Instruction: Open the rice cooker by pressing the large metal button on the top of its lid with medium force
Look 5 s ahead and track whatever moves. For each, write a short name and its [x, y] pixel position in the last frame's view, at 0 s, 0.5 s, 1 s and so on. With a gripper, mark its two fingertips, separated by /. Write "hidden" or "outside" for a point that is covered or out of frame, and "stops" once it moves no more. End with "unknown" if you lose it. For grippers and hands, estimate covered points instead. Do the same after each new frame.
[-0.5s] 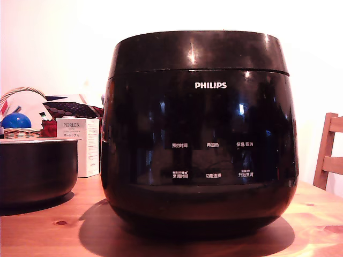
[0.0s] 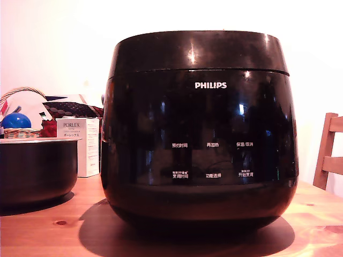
black rice cooker lid: [198, 52] [198, 52] [198, 52] [198, 52] [198, 52] [198, 52] [198, 52] [198, 52] [198, 52] [196, 39] [184, 34]
black robot gripper: outside outside outside outside [180, 0]/[177, 0] [195, 16]/[192, 18] [205, 32]/[202, 34] [203, 38]/[199, 40] [202, 37]/[199, 39] outside outside

